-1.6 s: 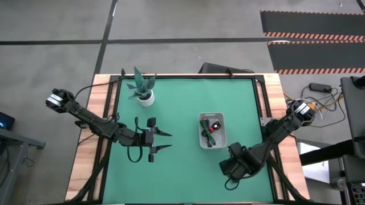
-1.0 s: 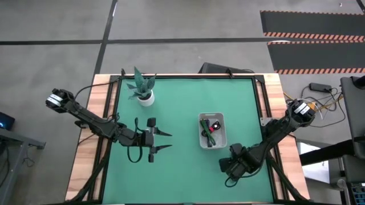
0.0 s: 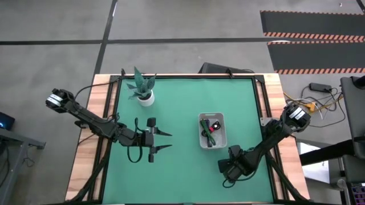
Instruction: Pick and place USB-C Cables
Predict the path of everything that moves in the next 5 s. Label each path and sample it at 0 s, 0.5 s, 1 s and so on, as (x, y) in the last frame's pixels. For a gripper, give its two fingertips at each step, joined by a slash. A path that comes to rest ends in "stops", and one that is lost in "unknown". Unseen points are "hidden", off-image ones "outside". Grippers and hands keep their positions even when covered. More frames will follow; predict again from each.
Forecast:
teal bundled USB-C cable: hidden hidden hidden hidden hidden hidden (210, 162) (211, 153) (213, 140) (214, 135) (216, 132)
robot's right gripper: (231, 166)/(235, 166) (231, 167)/(234, 166) (232, 167)/(233, 167) (234, 171)/(235, 170) (226, 178)/(228, 178) (216, 173)/(218, 173) (206, 161)/(207, 160) (206, 149)/(207, 148) (207, 135)/(209, 135) (210, 131)/(212, 130) (213, 129)/(215, 128)

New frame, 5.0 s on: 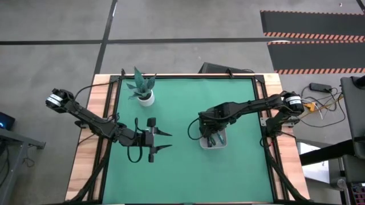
robot's left gripper: (172, 136)/(172, 144) (172, 136)/(172, 144) (172, 136)/(172, 144) (172, 134)/(172, 143) (172, 134)/(172, 143) (172, 134)/(172, 143) (172, 134)/(172, 143) (172, 134)/(172, 143) (172, 134)/(172, 143) (158, 136)/(158, 144) (155, 119)/(155, 126)
robot's right gripper: (213, 129)/(215, 128) (211, 129)/(212, 128) (211, 130)/(212, 129) (212, 130)/(213, 129) (211, 129)/(213, 128) (211, 128)/(213, 128) (211, 128)/(213, 128) (210, 129)/(213, 127) (210, 129)/(215, 126) (206, 126)/(209, 120) (208, 124)/(208, 118)

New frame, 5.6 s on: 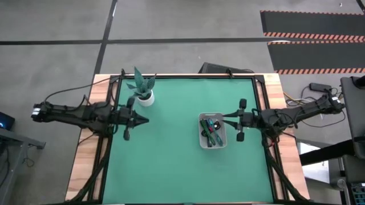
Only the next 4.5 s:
robot's left gripper: (148, 119)/(148, 119) (143, 123)/(143, 123) (142, 126)/(142, 126) stops
robot's right gripper: (222, 120)/(222, 116) (228, 120)/(228, 118) (234, 117)/(234, 115) (234, 121)/(235, 119) (234, 124)/(234, 122) stops

